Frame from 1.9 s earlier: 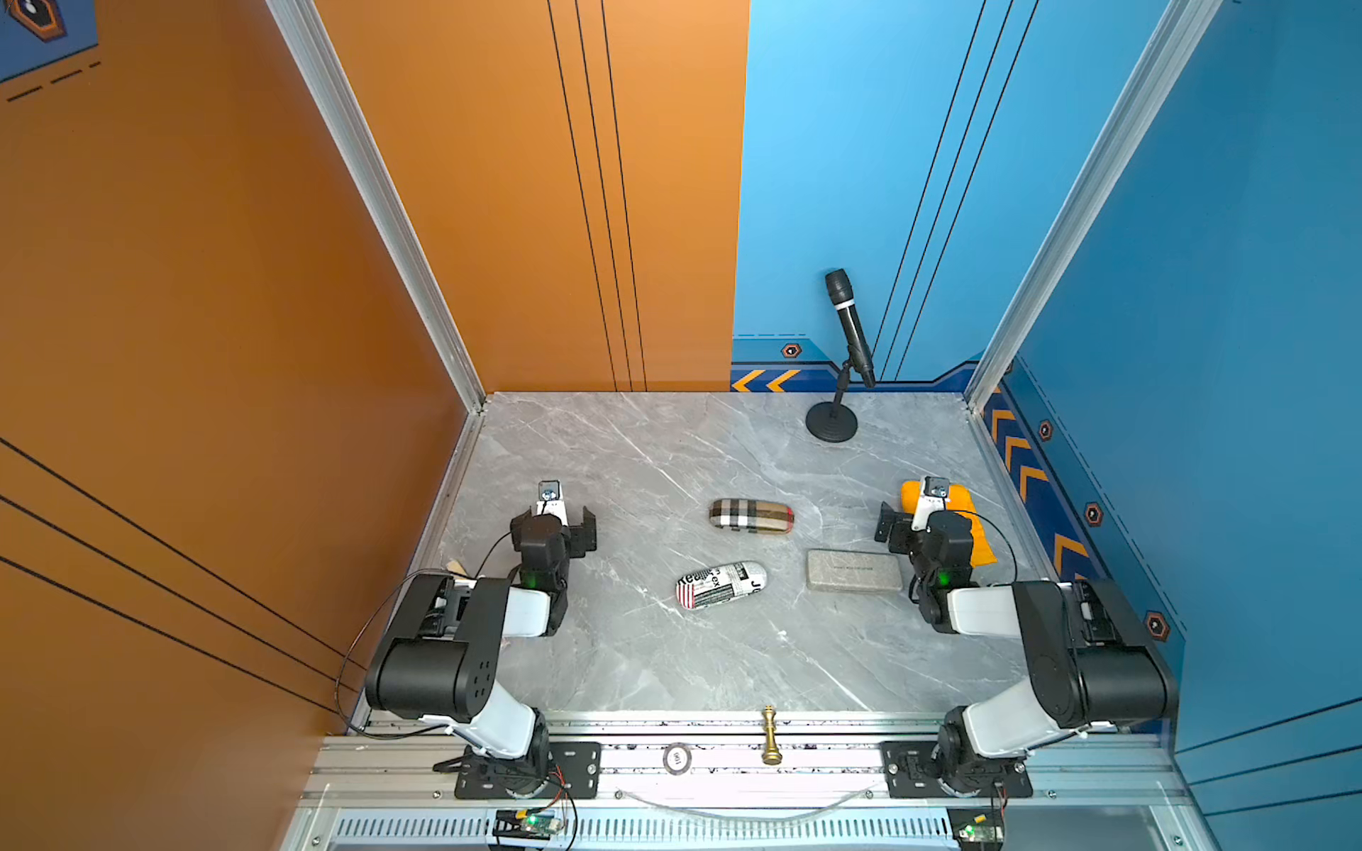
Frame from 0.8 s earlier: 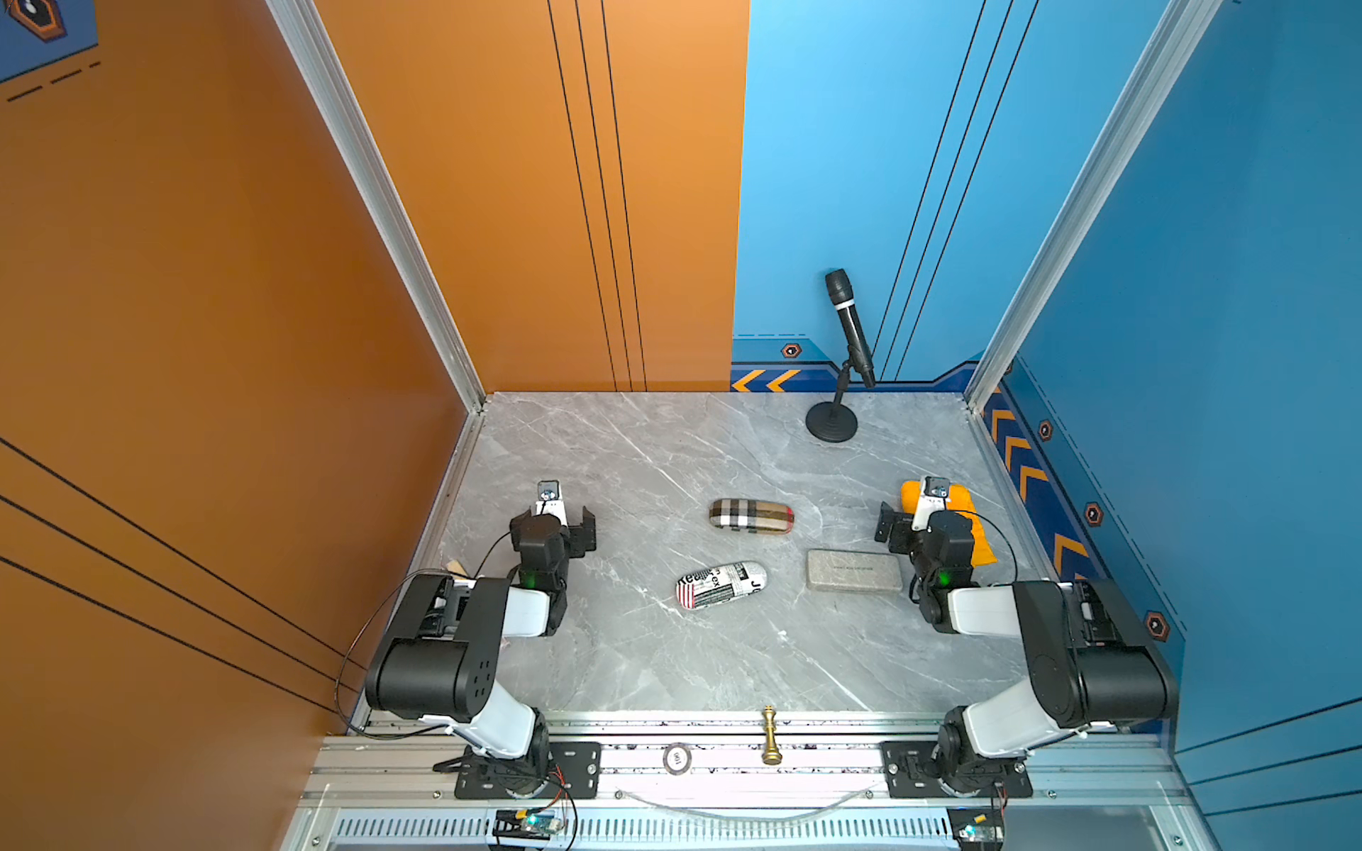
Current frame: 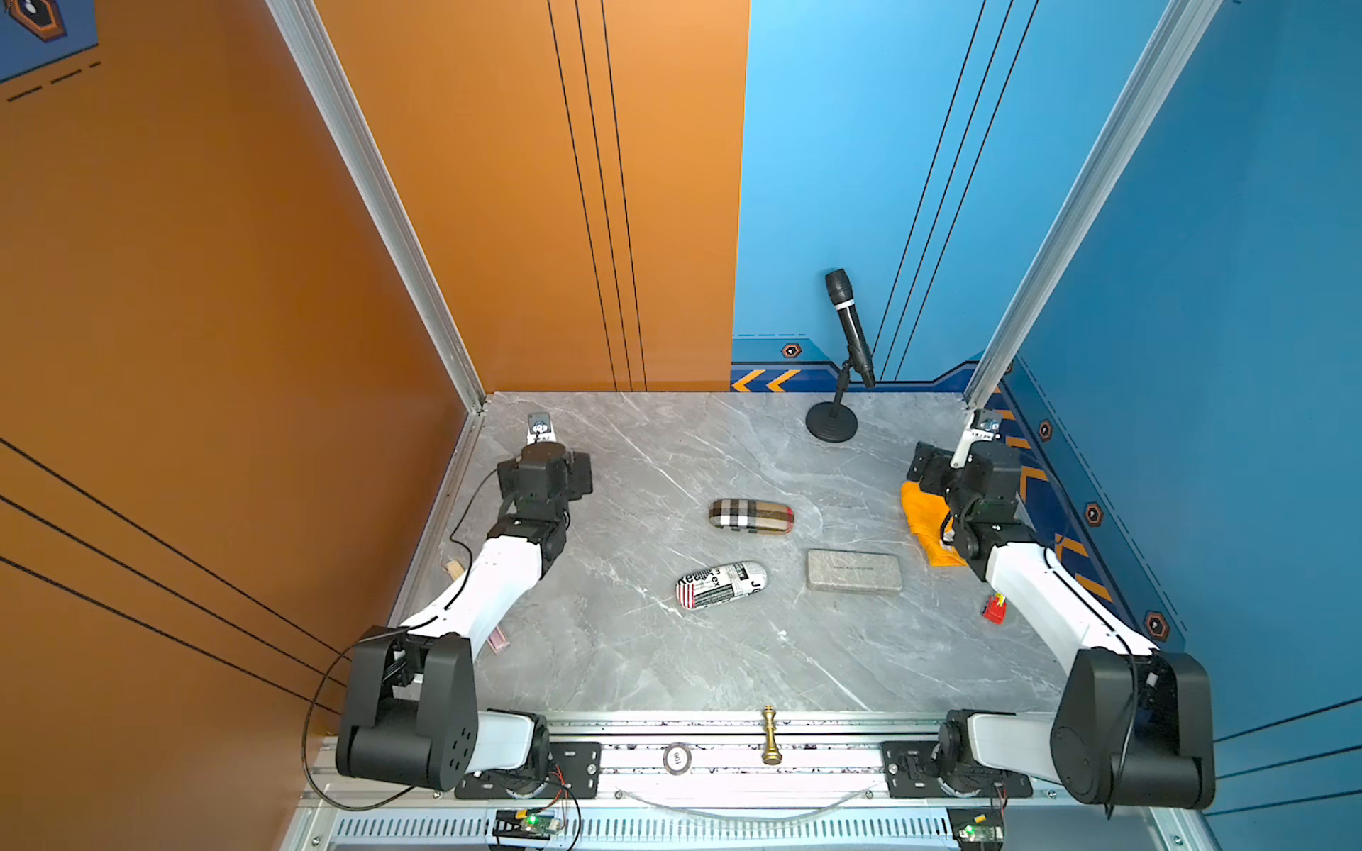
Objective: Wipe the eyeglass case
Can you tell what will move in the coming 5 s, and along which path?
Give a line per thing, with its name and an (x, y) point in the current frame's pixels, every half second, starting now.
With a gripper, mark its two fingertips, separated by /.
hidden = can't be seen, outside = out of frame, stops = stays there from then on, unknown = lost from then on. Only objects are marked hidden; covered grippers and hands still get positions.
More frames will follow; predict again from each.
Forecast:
newspaper-print eyeglass case: (719, 583) (719, 583) (719, 583) (718, 582) (717, 581) (718, 580) (726, 566) (740, 569) (754, 571) (762, 578) (766, 588)
orange cloth: (947, 525) (947, 525) (947, 525) (947, 525) (947, 525) (947, 525) (947, 525) (951, 529) (956, 533) (920, 545) (859, 563)
robot's left gripper: (518, 464)/(574, 458) (661, 497)/(704, 527) (699, 564)/(721, 606) (693, 579)/(709, 617) (694, 579)/(710, 615) (694, 583)/(707, 612) (697, 568)/(713, 597) (729, 565)/(746, 595) (729, 574)/(746, 605) (728, 592)/(744, 622) (729, 599)/(746, 629)
robot's right gripper: (920, 446)/(972, 458) (910, 454)/(961, 461) (907, 471)/(959, 475) (898, 471)/(950, 474) (892, 474)/(943, 477) (887, 468)/(937, 468) (893, 478)/(943, 475) (908, 513)/(959, 511) (915, 519)/(948, 521) (921, 516)/(924, 516) (891, 477)/(894, 478)

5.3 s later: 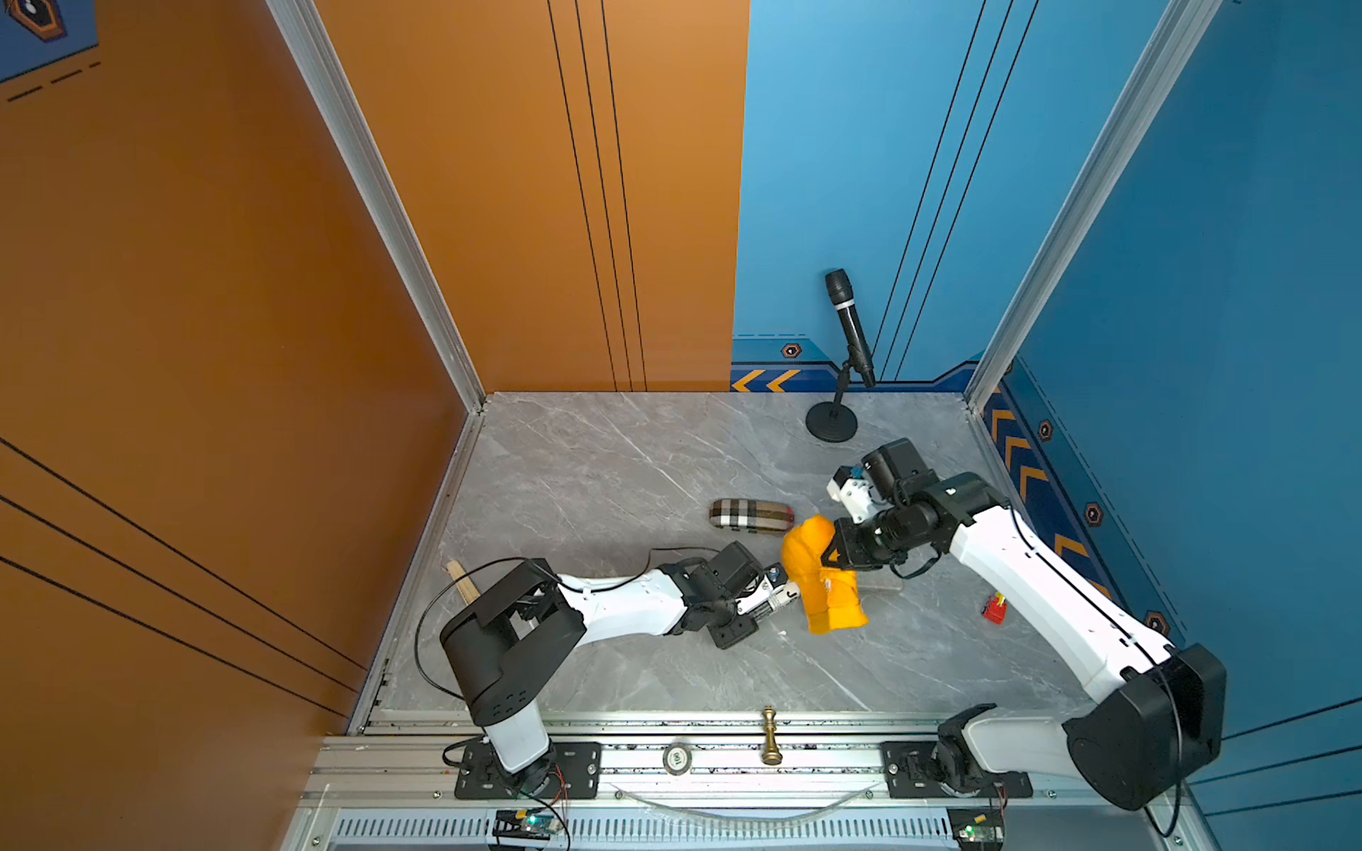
newspaper-print eyeglass case: (768, 594) (758, 598) (734, 602) (726, 600) stops
orange cloth: (821, 574) (794, 602) (762, 604) (756, 603) (753, 602) (751, 623) (763, 601) stops
robot's left gripper: (732, 599)/(748, 630) (730, 603)/(746, 633) (713, 608)/(731, 638) (707, 598)/(726, 628) (706, 599)/(725, 628) (704, 594)/(725, 621) (707, 590)/(728, 617) (700, 592)/(722, 619) stops
robot's right gripper: (828, 559)/(830, 559) (779, 592)/(782, 592) (742, 598)/(744, 598) (756, 588)/(758, 589) (740, 594)/(742, 594) (734, 614)/(736, 613) (770, 570)/(772, 570) (731, 593)/(733, 593) (737, 591)/(739, 591) (761, 569)/(763, 570) (732, 590)/(735, 590)

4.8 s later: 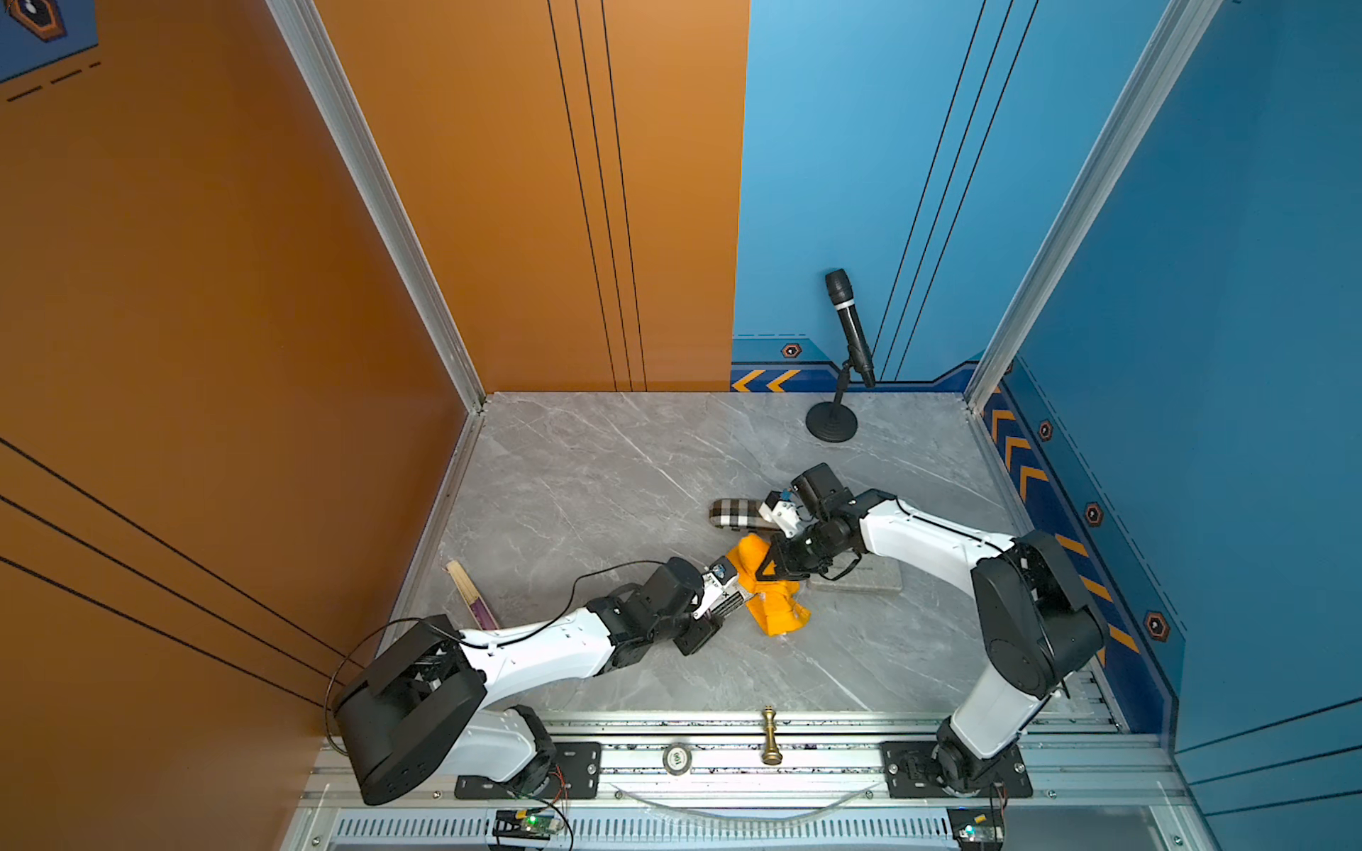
newspaper-print eyeglass case: (721, 591) (721, 592) (726, 586) (730, 579) (726, 582) (734, 587) (723, 587) (717, 564) stops
orange cloth: (768, 585) (745, 602) (754, 594) (758, 594) (758, 594) (781, 585) (762, 596) (796, 555) (775, 548) (757, 555) (748, 557)
robot's left gripper: (699, 594)/(720, 621) (698, 599)/(719, 626) (699, 594)/(725, 627) (703, 594)/(729, 624) (704, 599)/(724, 623) (708, 599)/(728, 625) (701, 597)/(723, 623) (693, 573)/(719, 593) (711, 569)/(734, 581) (711, 580)/(733, 588) (712, 587)/(734, 593)
robot's right gripper: (760, 577)/(762, 577) (731, 590)/(732, 591) (738, 586)/(740, 586) (740, 587)/(742, 587) (741, 587)/(743, 587) (771, 576)/(774, 576) (749, 587)/(751, 588) (789, 548)/(792, 548) (749, 558)/(751, 557) (739, 559)/(741, 558) (729, 567)/(730, 567)

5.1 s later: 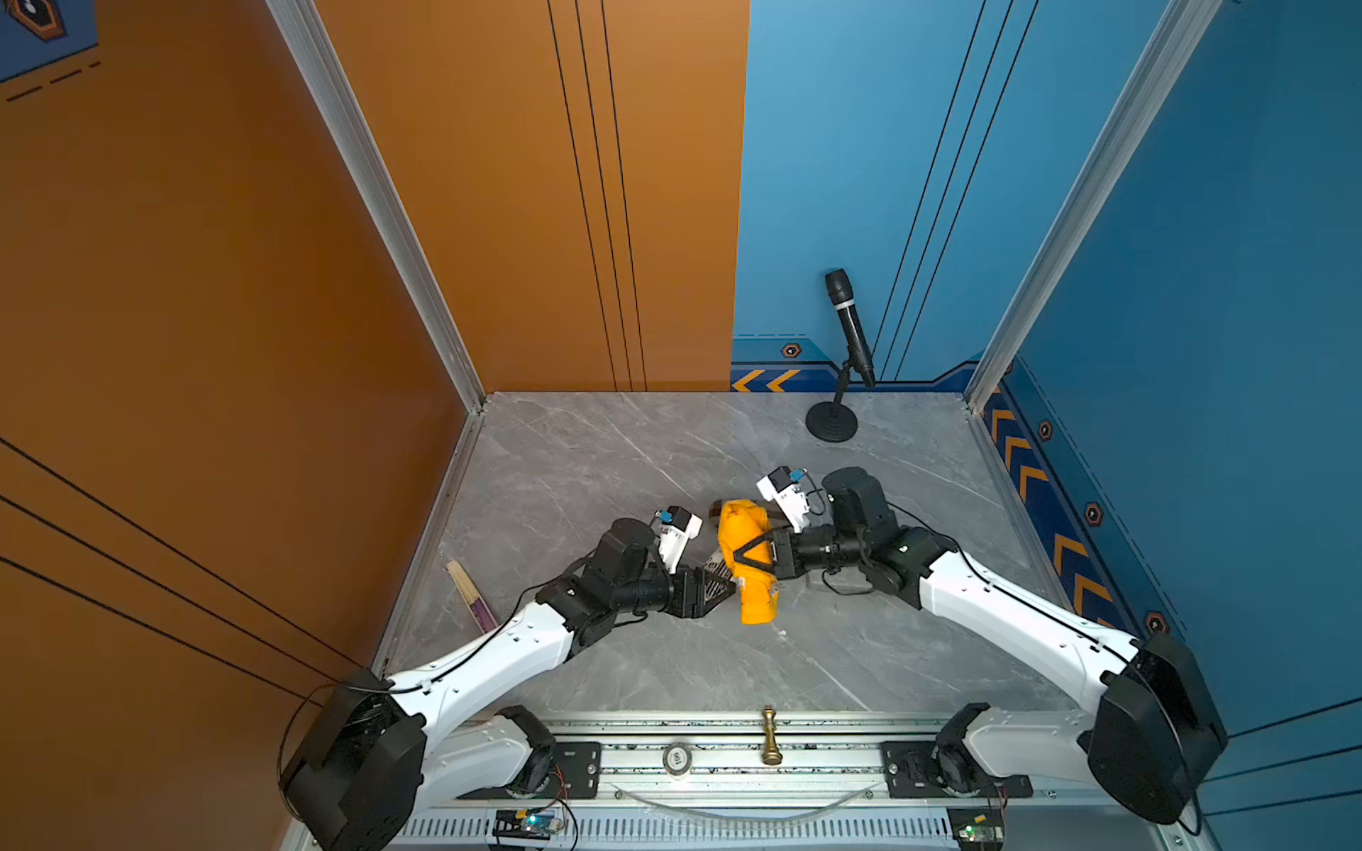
newspaper-print eyeglass case: (721, 566) (738, 553) (775, 568) (760, 564) (758, 574) (753, 574) (739, 569) (709, 549) (718, 560) stops
orange cloth: (747, 557) (792, 504) (821, 457) (732, 523) (745, 532) (766, 532) (741, 543) (789, 552) (770, 550) (758, 529) (756, 527)
robot's left gripper: (712, 584)/(734, 590) (724, 569)/(743, 581) (743, 566)/(764, 599) (734, 548)/(743, 579) (728, 555)/(736, 588) (724, 558)/(735, 593) (706, 560)/(719, 594) (681, 547)/(702, 578) (699, 561)/(719, 595) stops
robot's right gripper: (738, 555)/(740, 554) (789, 496)/(791, 496) (818, 451)/(820, 451) (736, 525)/(738, 524) (743, 535)/(745, 535) (770, 533)/(772, 532) (758, 536)/(760, 535) (793, 545)/(795, 544) (770, 534)/(772, 534) (758, 524)/(759, 524) (751, 530)/(753, 530)

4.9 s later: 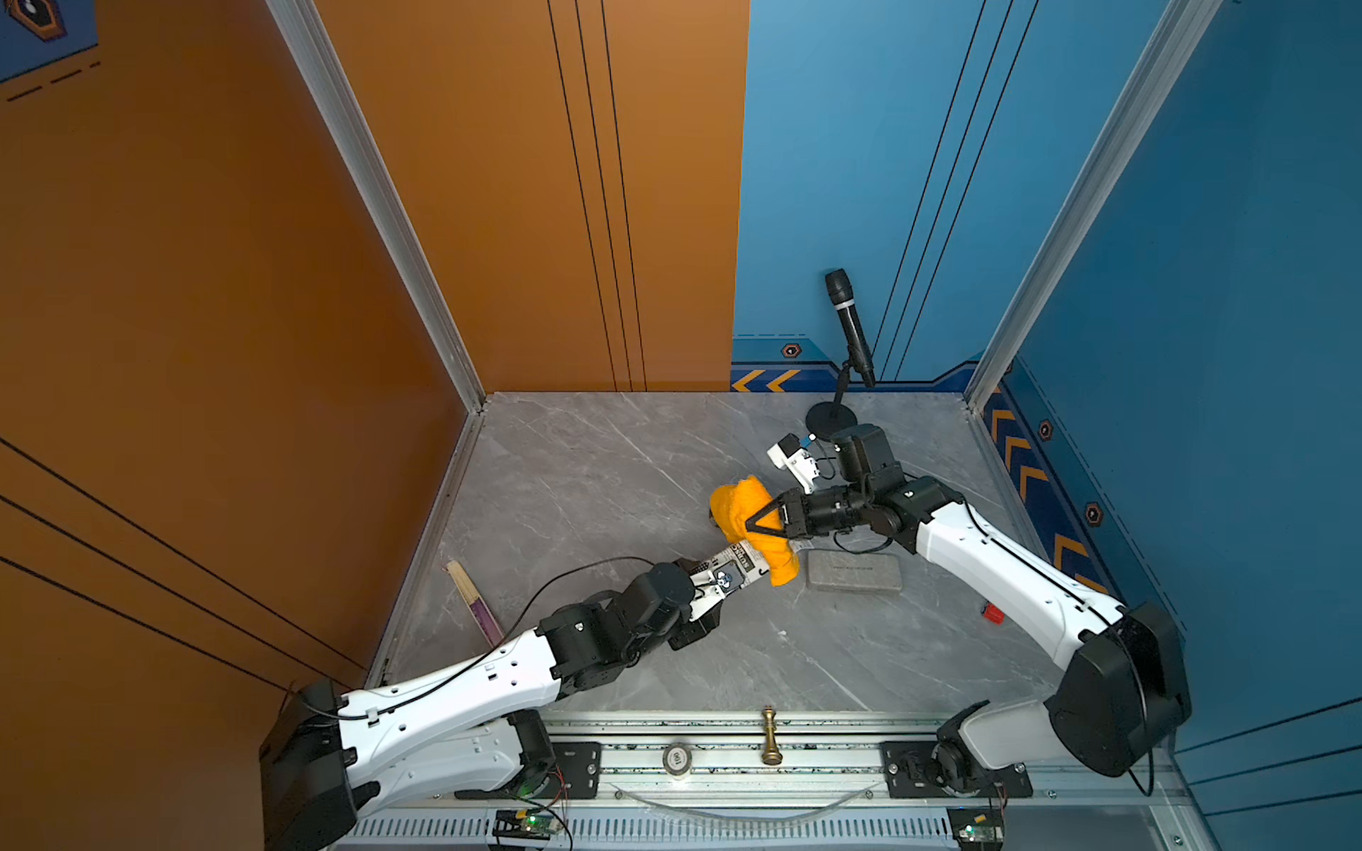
newspaper-print eyeglass case: (721, 574) (687, 511) (697, 481) (716, 481) (720, 484) (725, 487) (718, 483) (709, 478) (700, 472) (687, 473) (676, 487)
orange cloth: (751, 525) (772, 535) (750, 534) (738, 518) (751, 494) (764, 471) (758, 479) (747, 495) (736, 501) (723, 474) (698, 478)
robot's left gripper: (697, 564)/(717, 597) (645, 517)/(675, 537) (694, 499)/(707, 502) (725, 505)/(732, 503) (734, 510)/(737, 510) (737, 515)/(741, 513) (730, 508)/(733, 505) (734, 513)/(738, 511) (712, 497)/(717, 493) (711, 497)/(716, 493) (691, 509)/(700, 503)
robot's right gripper: (749, 526)/(750, 526) (771, 550)/(773, 550) (742, 533)/(743, 531) (751, 471)/(753, 469) (740, 496)/(741, 495) (763, 446)/(764, 445) (734, 505)/(735, 504) (742, 436)/(743, 435) (717, 505)/(718, 504) (716, 453)/(717, 453) (681, 485)/(681, 484)

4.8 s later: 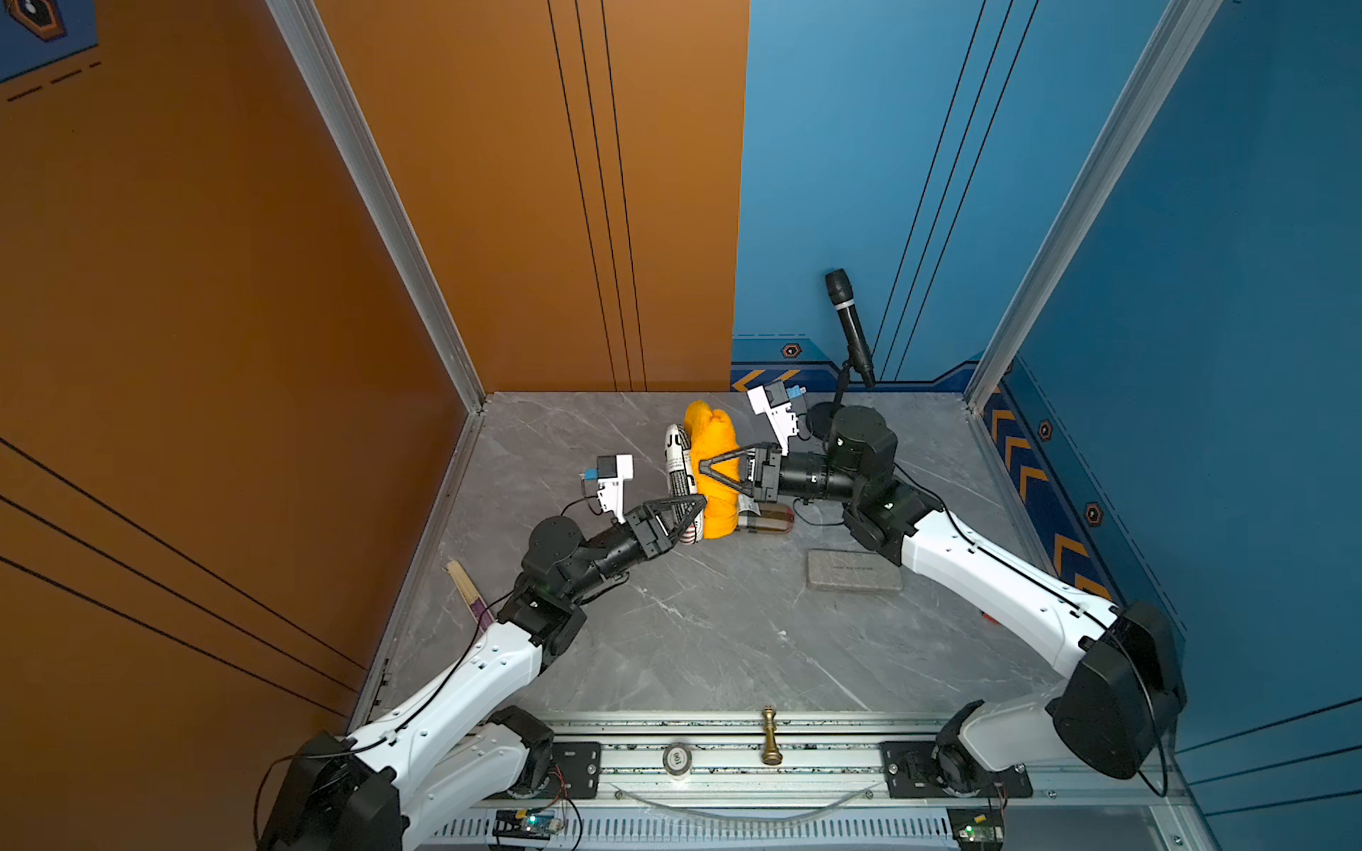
newspaper-print eyeglass case: (681, 483) (668, 494) (680, 498) (676, 537) (669, 591) (674, 627) (683, 636) (668, 634) stops
orange cloth: (713, 468) (677, 494) (715, 460) (759, 458) (794, 481) (812, 500) (819, 505) (818, 508) (808, 509) (798, 515) (796, 520)
robot's left gripper: (697, 505)/(705, 501) (693, 508)/(702, 499) (696, 515)/(703, 507) (691, 550)/(711, 537) (654, 617)/(682, 596) (651, 657)/(679, 634) (656, 664)/(697, 629) (683, 641)/(728, 617) (648, 621)/(698, 631) (628, 642)/(676, 657) (645, 645)/(683, 654)
robot's right gripper: (700, 466)/(701, 465) (658, 499)/(658, 499) (695, 454)/(696, 454) (755, 449)/(756, 449) (787, 480)/(788, 480) (807, 497)/(809, 496) (811, 497)/(813, 497) (813, 500)/(815, 500) (802, 500)/(804, 500) (788, 508)/(790, 508) (787, 509)/(789, 508)

